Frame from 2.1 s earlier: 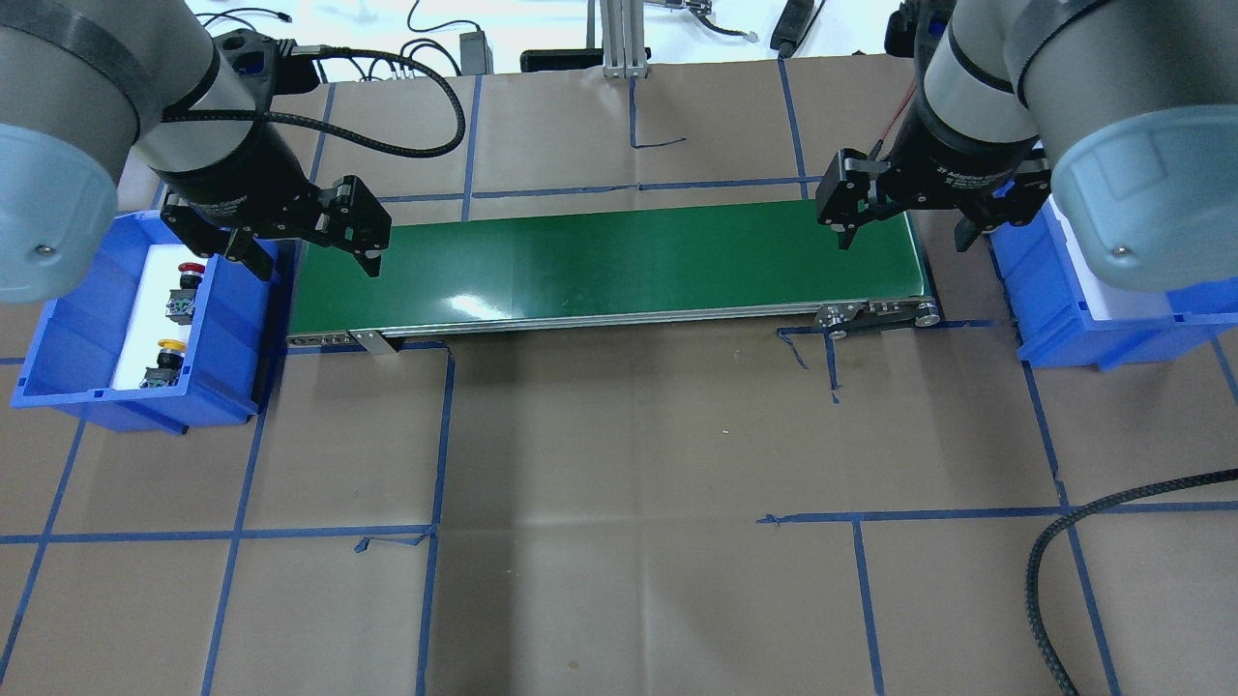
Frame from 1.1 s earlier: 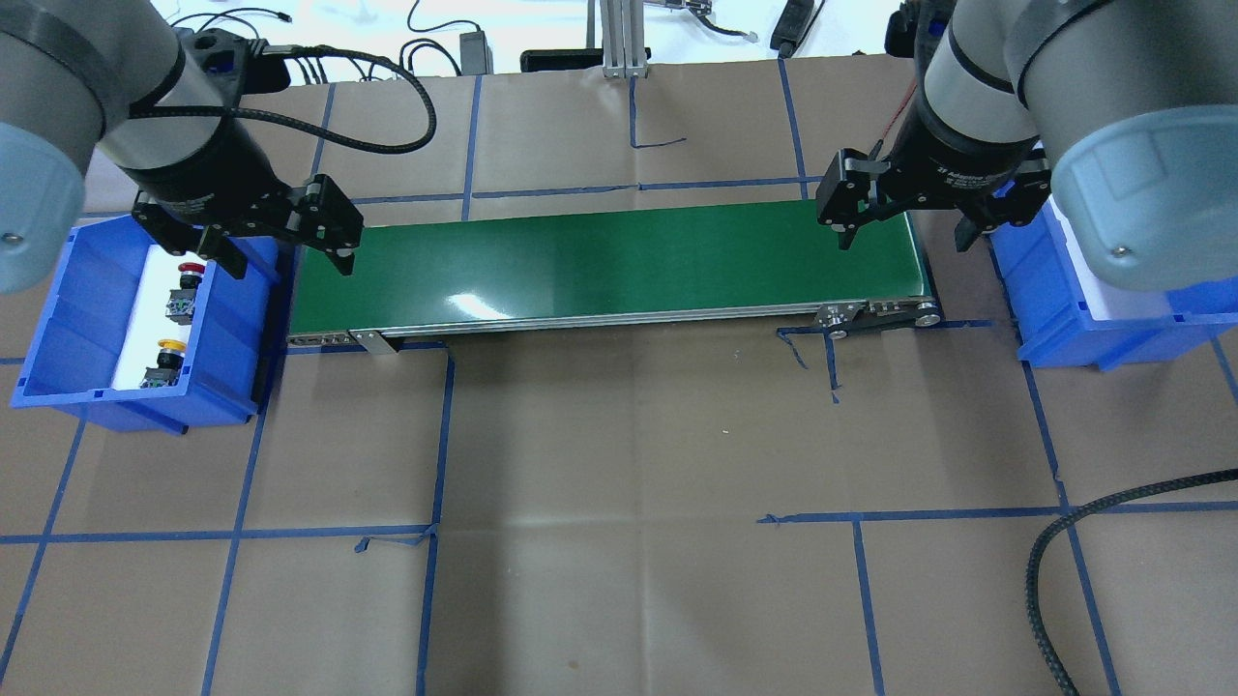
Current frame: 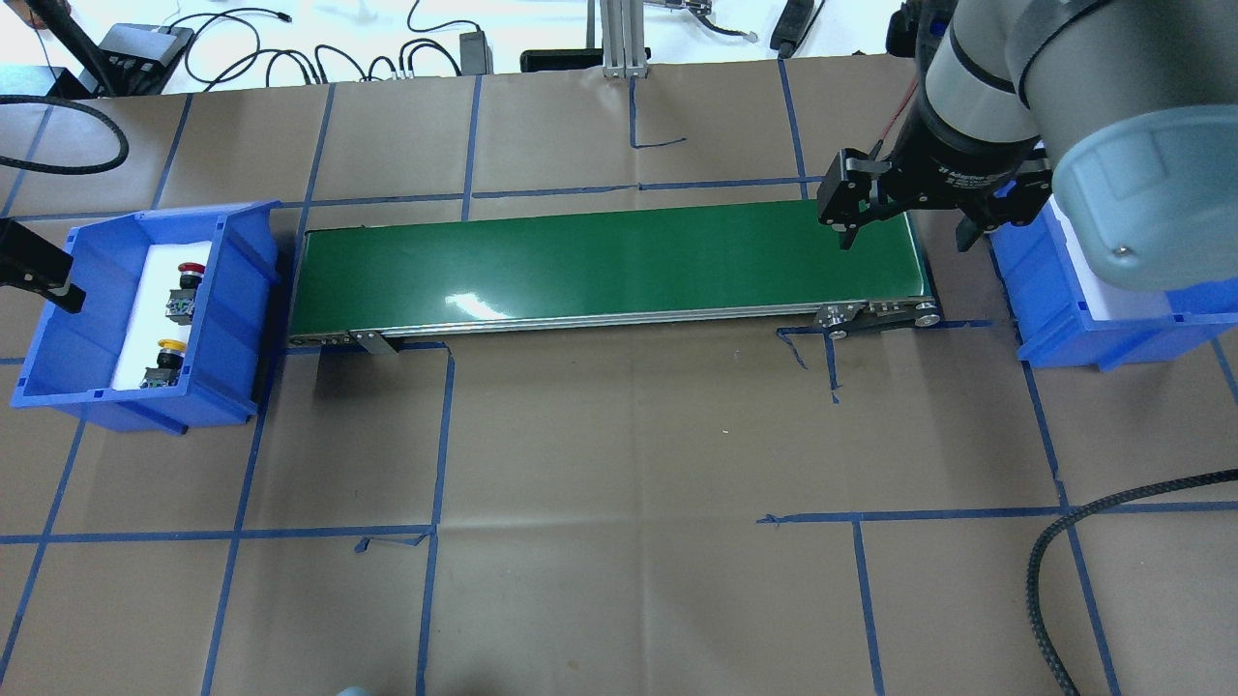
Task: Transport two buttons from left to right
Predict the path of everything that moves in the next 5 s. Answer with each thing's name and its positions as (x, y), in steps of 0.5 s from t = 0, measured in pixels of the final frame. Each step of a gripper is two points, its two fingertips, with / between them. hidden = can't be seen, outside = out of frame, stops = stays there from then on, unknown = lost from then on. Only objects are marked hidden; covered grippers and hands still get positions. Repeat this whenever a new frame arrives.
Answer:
yellow-capped push button: (164, 363) (164, 363) (164, 363) (164, 363) (164, 363) (161, 363) (144, 360) (108, 331) (77, 256) (144, 232) (271, 239)
robot's left gripper: outside/(58, 318) (28, 344)/(109, 342) (78, 352)/(151, 352) (111, 361)/(179, 362) (132, 371)/(198, 372) (140, 373)/(195, 373) (142, 361)/(172, 361) (68, 305)/(101, 305) (52, 238)/(88, 236) (209, 192)/(245, 187) (344, 218)/(377, 214)

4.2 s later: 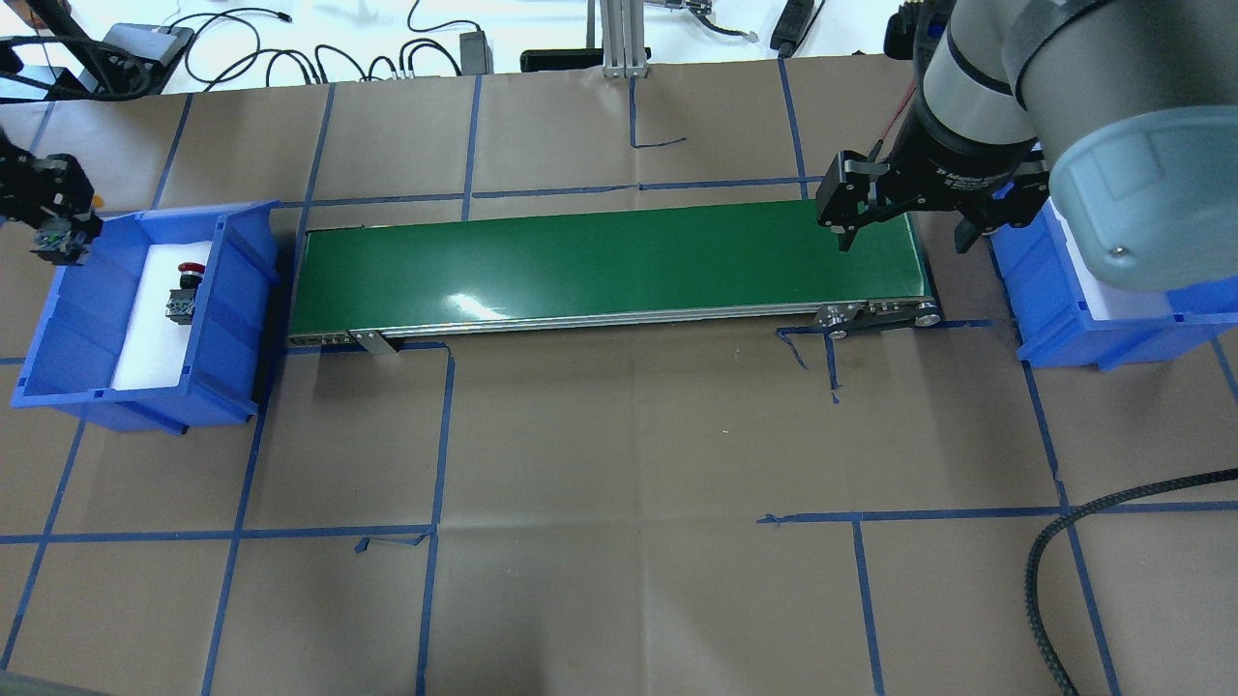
yellow-capped push button: (66, 228) (192, 235) (318, 242) (389, 249) (401, 257) (413, 264) (428, 268) (446, 267) (461, 266) (479, 265) (494, 264)
robot's left gripper: (102, 209)/(139, 206) (270, 200)/(305, 195) (362, 230)/(394, 226) (376, 260)/(406, 257) (380, 273)/(410, 269) (343, 249)/(412, 239) (294, 203)/(373, 192) (220, 185)/(303, 175) (84, 213)/(166, 205) (38, 249)/(115, 245) (80, 269)/(151, 266)

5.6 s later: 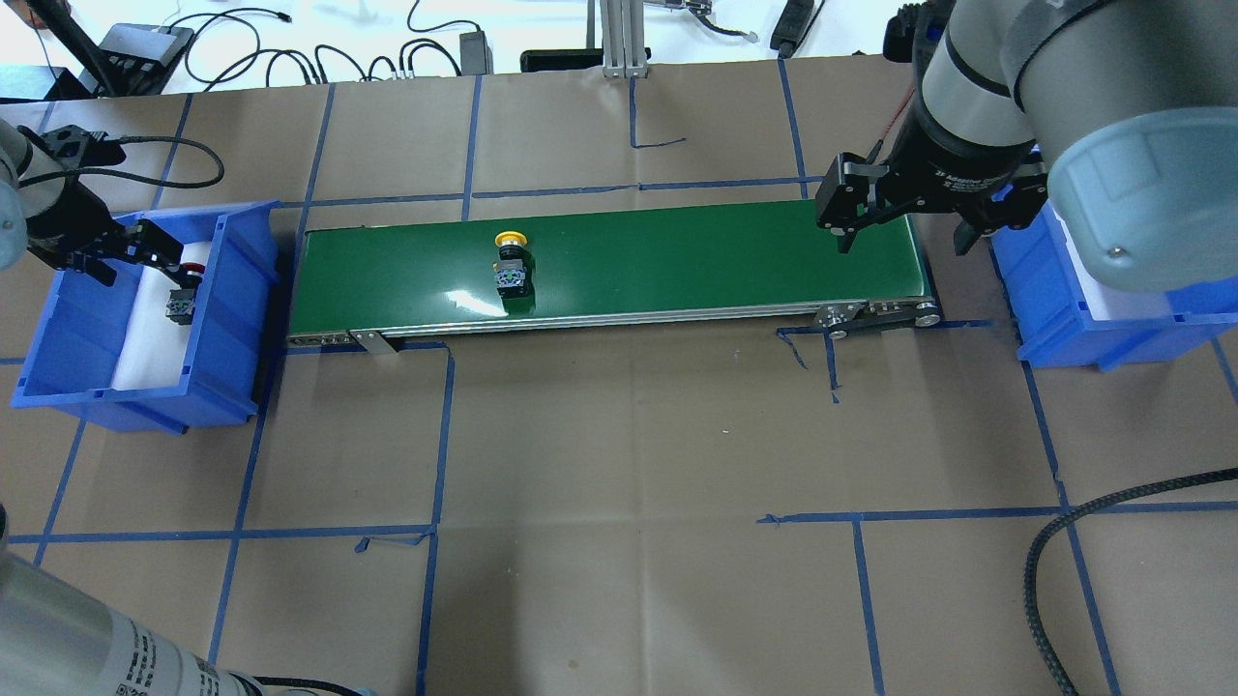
yellow-capped push button: (511, 263) (530, 262) (549, 261) (566, 260) (582, 259) (597, 258) (608, 257) (624, 256) (643, 255) (658, 254) (670, 253)
red-capped push button: (186, 292) (184, 292) (182, 292) (158, 275) (127, 254) (122, 244) (161, 234) (262, 233) (342, 243) (354, 258) (362, 267)
robot's left gripper: (128, 287)/(192, 285) (150, 301)/(212, 299) (166, 302)/(208, 300) (159, 285)/(188, 284) (115, 263)/(147, 262) (105, 258)/(138, 257) (182, 237)/(215, 237) (286, 237)/(319, 234) (337, 258)/(368, 255) (348, 276)/(378, 274) (350, 278)/(382, 276)
robot's right gripper: (849, 242)/(955, 244) (849, 242)/(955, 244) (849, 242)/(956, 244) (849, 242)/(955, 244) (849, 242)/(956, 244) (848, 242)/(954, 244) (845, 245)/(949, 246) (845, 248)/(949, 249) (838, 250)/(939, 251) (822, 232)/(916, 233) (783, 212)/(867, 218)

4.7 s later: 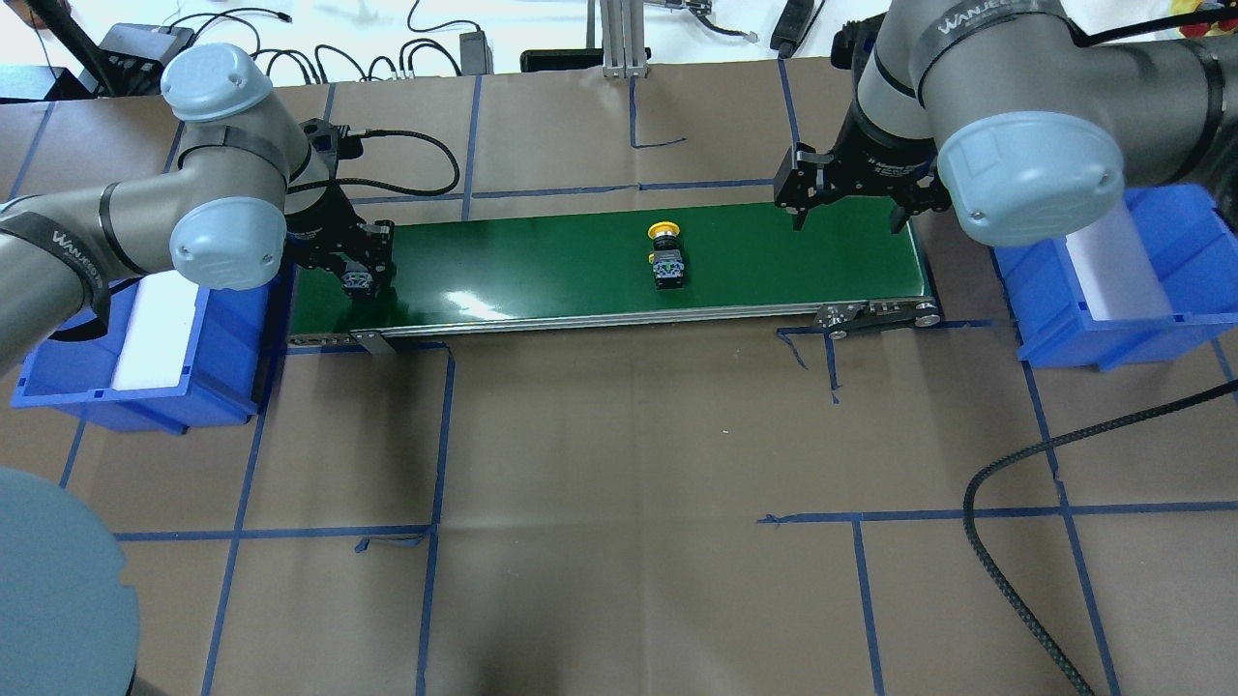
yellow-capped push button: (665, 253) (676, 253) (695, 251) (709, 251) (721, 250) (739, 249) (756, 245) (821, 219) (999, 154) (1120, 139) (1131, 218)
red-capped push button: (360, 265) (367, 269) (388, 269) (401, 267) (414, 267) (430, 267) (446, 266) (461, 265) (477, 264) (493, 262) (510, 261)
robot's left gripper: (350, 277)/(380, 276) (336, 268)/(385, 266) (302, 236)/(377, 227) (306, 227)/(393, 218) (292, 226)/(384, 218) (287, 216)/(380, 208) stops
robot's right gripper: (806, 221)/(896, 224) (774, 218)/(854, 223) (766, 209)/(842, 214) (755, 199)/(827, 205) (732, 214)/(802, 223) (716, 234)/(784, 241) (723, 254)/(780, 258) (773, 230)/(804, 230) (951, 129)/(986, 126) (1113, 137)/(1149, 132) (1121, 223)/(1154, 219)

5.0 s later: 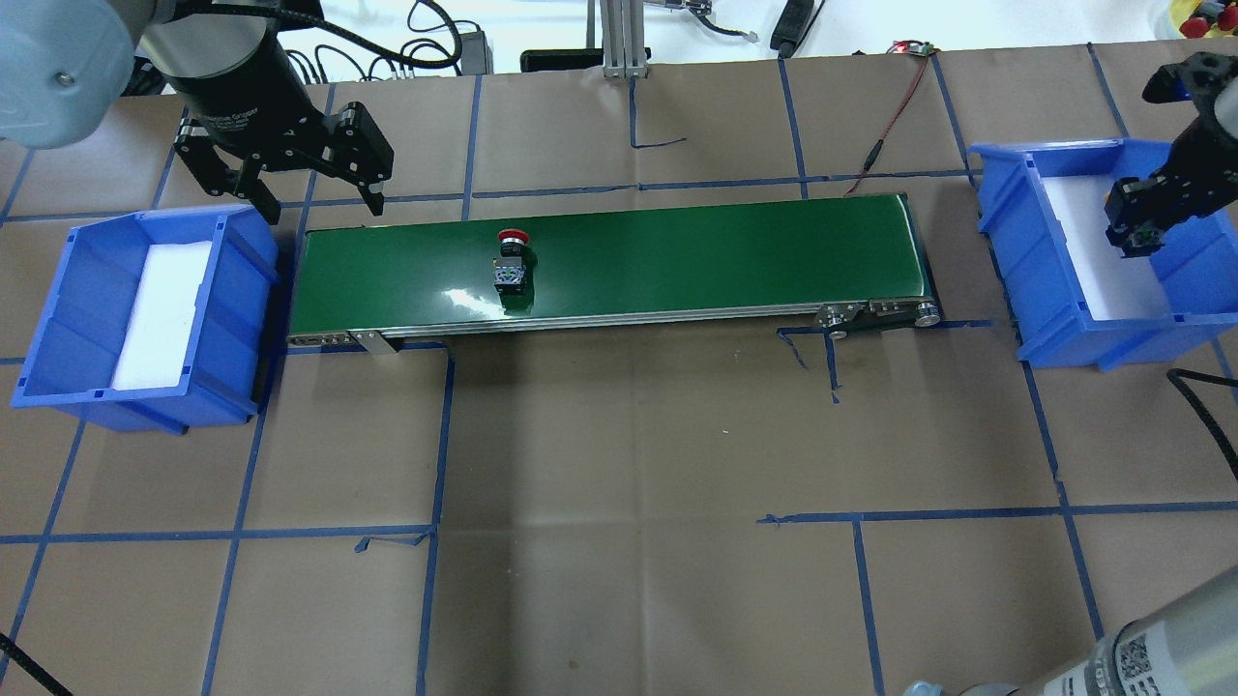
yellow-capped push button: (1132, 222) (1119, 272) (1108, 290) stops
red-capped push button: (511, 261) (521, 261) (540, 259) (555, 258) (572, 257) (586, 256) (608, 255) (625, 253) (644, 251) (654, 251) (673, 250)
robot's right gripper: (1121, 228)/(1154, 224) (1100, 291)/(1131, 289) (1092, 303)/(1123, 301) (1089, 288)/(1152, 283) (1114, 215)/(1193, 205) (1016, 143)/(1109, 143) (860, 161)/(952, 167) (832, 186)/(921, 192) (824, 193)/(909, 199) (815, 195)/(898, 202) (812, 195)/(893, 201)

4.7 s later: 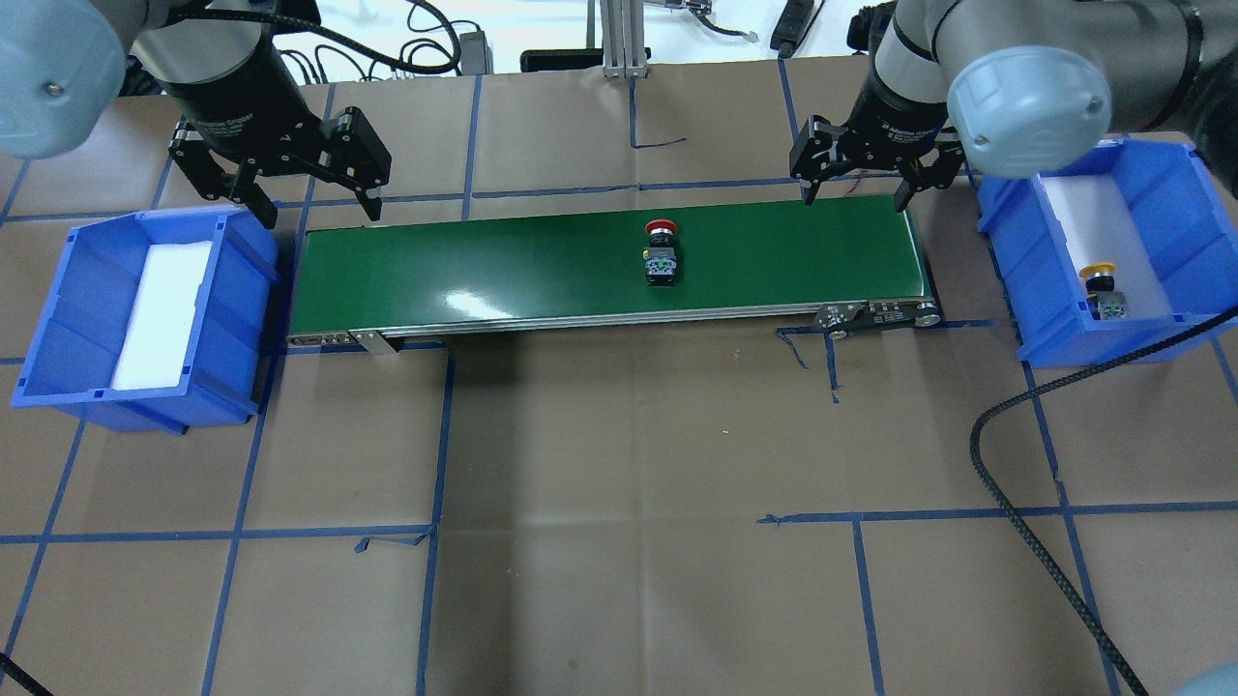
red-capped push button: (662, 251) (684, 250) (707, 248) (726, 247) (740, 247) (754, 247) (854, 210) (958, 156) (1036, 145) (1100, 151) (1087, 177)
robot's right gripper: (813, 195)/(895, 202) (805, 191)/(884, 198) (770, 198)/(845, 208) (726, 221)/(799, 230) (717, 238)/(786, 245) (732, 266)/(781, 270) (826, 240)/(859, 239) (1011, 141)/(1048, 135) (1101, 148)/(1135, 138) (1089, 198)/(1120, 190) (1078, 228)/(1108, 220)

